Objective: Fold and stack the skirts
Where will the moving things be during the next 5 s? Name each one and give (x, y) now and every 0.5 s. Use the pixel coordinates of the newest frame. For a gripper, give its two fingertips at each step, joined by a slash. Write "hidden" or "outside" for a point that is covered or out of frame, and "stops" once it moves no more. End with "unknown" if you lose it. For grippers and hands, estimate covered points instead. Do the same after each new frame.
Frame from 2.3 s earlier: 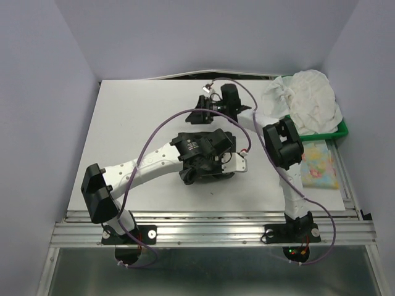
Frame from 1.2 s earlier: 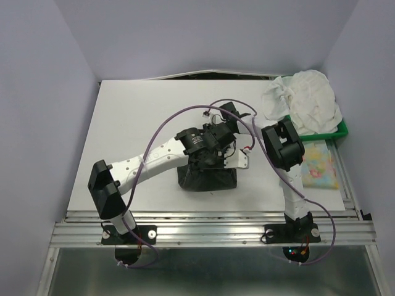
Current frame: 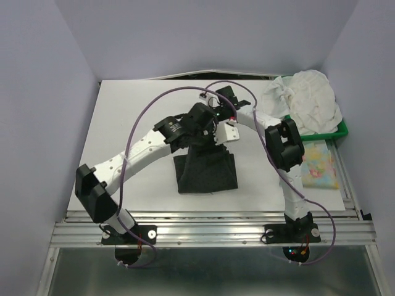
dark dotted skirt: (207, 167) (207, 167) (207, 166) (208, 159) (209, 157) (209, 157) (209, 157) (210, 157) (210, 157) (209, 158) (231, 163)
robot's left gripper: (206, 137)/(209, 152) (189, 146)/(193, 149) (187, 157)/(191, 158) (181, 143)/(187, 145) (183, 115)/(195, 130) (213, 168)/(214, 183) (215, 177)/(215, 177) (220, 172)/(220, 172) (221, 173)/(221, 174) (220, 174)/(220, 174) (199, 135)/(206, 153)
robot's right gripper: (191, 133)/(199, 132) (213, 118)/(223, 117) (211, 163)/(219, 165) (210, 155)/(220, 155) (222, 130)/(237, 126) (241, 152)/(255, 159) (237, 158)/(249, 167) (233, 159)/(243, 168) (220, 156)/(228, 164) (220, 163)/(221, 163) (239, 161)/(240, 161)

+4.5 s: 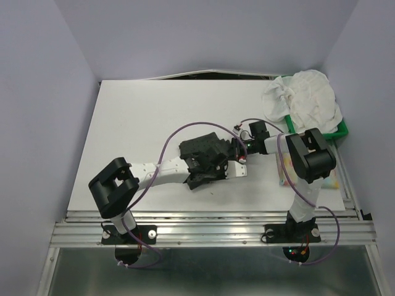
dark dotted skirt: (209, 158) (231, 163) (269, 160) (295, 157) (301, 164) (300, 167) (300, 167) (300, 167) (300, 167) (301, 167) (308, 157)
robot's left gripper: (219, 173)/(220, 174) (197, 134)/(205, 152) (193, 138)/(200, 155) (194, 139)/(201, 155) (194, 140)/(201, 156) (194, 145)/(201, 161) (242, 161)/(253, 165) (261, 175)/(273, 172) (272, 175)/(280, 171) (279, 171)/(279, 171) (284, 161)/(284, 161)
robot's right gripper: (220, 162)/(221, 163) (244, 163)/(245, 163) (282, 160)/(283, 159) (307, 156)/(308, 156) (311, 168)/(312, 168) (309, 170)/(317, 170) (311, 169)/(317, 170) (312, 170)/(318, 170) (313, 171)/(319, 171) (314, 171)/(319, 171) (322, 156)/(324, 156)

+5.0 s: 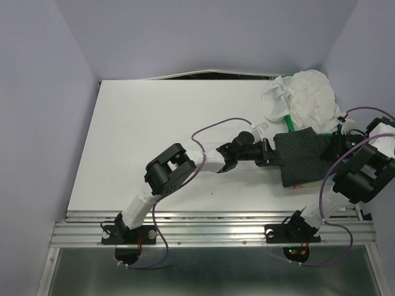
dark dotted skirt: (308, 157) (314, 159) (307, 163) (301, 165) (299, 165) stops
robot's left gripper: (283, 163)/(283, 163) (291, 162)/(291, 162) (282, 168)/(282, 168) (274, 167)/(274, 167) (272, 168)/(274, 168) (271, 158)/(279, 158) (225, 111)/(240, 118) (180, 107)/(195, 116) (180, 119)/(193, 126) (175, 121)/(186, 125) (174, 121)/(186, 125)
robot's right gripper: (321, 158)/(323, 158) (329, 160)/(330, 160) (316, 171)/(318, 171) (307, 172)/(314, 172) (317, 161)/(333, 161) (319, 147)/(330, 146) (308, 110)/(322, 111) (305, 95)/(316, 99) (290, 90)/(299, 90) (286, 96)/(293, 97) (288, 95)/(288, 95)

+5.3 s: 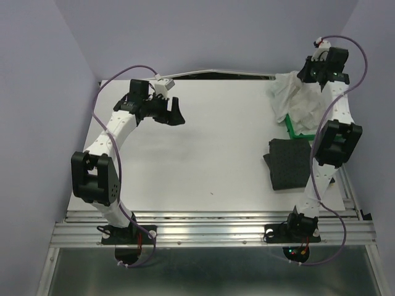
white skirt: (303, 101) (278, 79) (211, 135) (196, 149) (195, 149) (195, 149) (206, 155) (200, 162) stops
robot's left gripper: (172, 117)/(184, 121) (153, 108)/(165, 111) (144, 113)/(157, 120) (164, 137)/(172, 149) (184, 154)/(188, 169) (184, 165)/(184, 165) (180, 161)/(180, 161) (176, 159)/(176, 159) stops
robot's right gripper: (298, 75)/(298, 75) (285, 39)/(285, 39) (198, 127)/(203, 122) (219, 131)/(226, 124) (229, 152)/(235, 146) (231, 142)/(231, 142) (231, 113)/(231, 113) (224, 127)/(230, 124) (231, 133)/(235, 129) (212, 170)/(215, 167) (213, 170)/(218, 166)

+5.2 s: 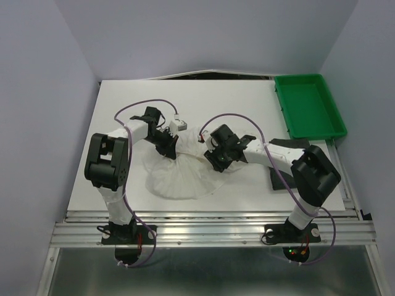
white skirt: (198, 160) (193, 158) (199, 111) (200, 129) (207, 150) (206, 149) (206, 148) (205, 148) stops
robot's left gripper: (176, 158)/(176, 158) (169, 140)/(169, 140) (159, 84)/(159, 84) (171, 149)/(171, 149) (179, 169)/(179, 169) (183, 169)/(183, 169) (181, 164)/(181, 164) (181, 165)/(181, 165) (180, 161)/(180, 162) (173, 144)/(175, 151) (177, 162)/(179, 173)
robot's right gripper: (217, 167)/(220, 163) (223, 142)/(223, 142) (231, 66)/(231, 66) (234, 133)/(234, 133) (237, 166)/(240, 162) (240, 156)/(245, 143) (233, 173)/(237, 156) (224, 173)/(226, 159) (227, 170)/(227, 167) (223, 159)/(223, 159) (229, 166)/(229, 166)

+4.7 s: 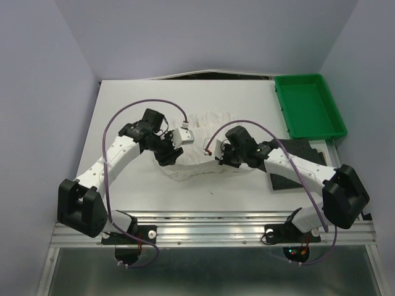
white skirt: (203, 146) (202, 147) (202, 147) (202, 146) (203, 144) (203, 146) (205, 144) (203, 141) (200, 104) (201, 89) (203, 105)
robot's left gripper: (172, 154)/(175, 164) (181, 158)/(183, 170) (183, 167)/(184, 176) (181, 176)/(181, 176) (181, 159)/(181, 159) (184, 167)/(185, 171) (179, 146)/(179, 146) (169, 106)/(169, 106) (175, 83)/(175, 83) (173, 63)/(173, 63) (173, 131)/(173, 131)
robot's right gripper: (224, 160)/(224, 160) (230, 166)/(230, 166) (232, 168)/(232, 168) (232, 166)/(232, 166) (234, 160)/(234, 160) (233, 164)/(233, 164) (237, 149)/(237, 149) (236, 102)/(236, 102) (234, 73)/(234, 73) (234, 55)/(234, 55) (227, 133)/(227, 133)

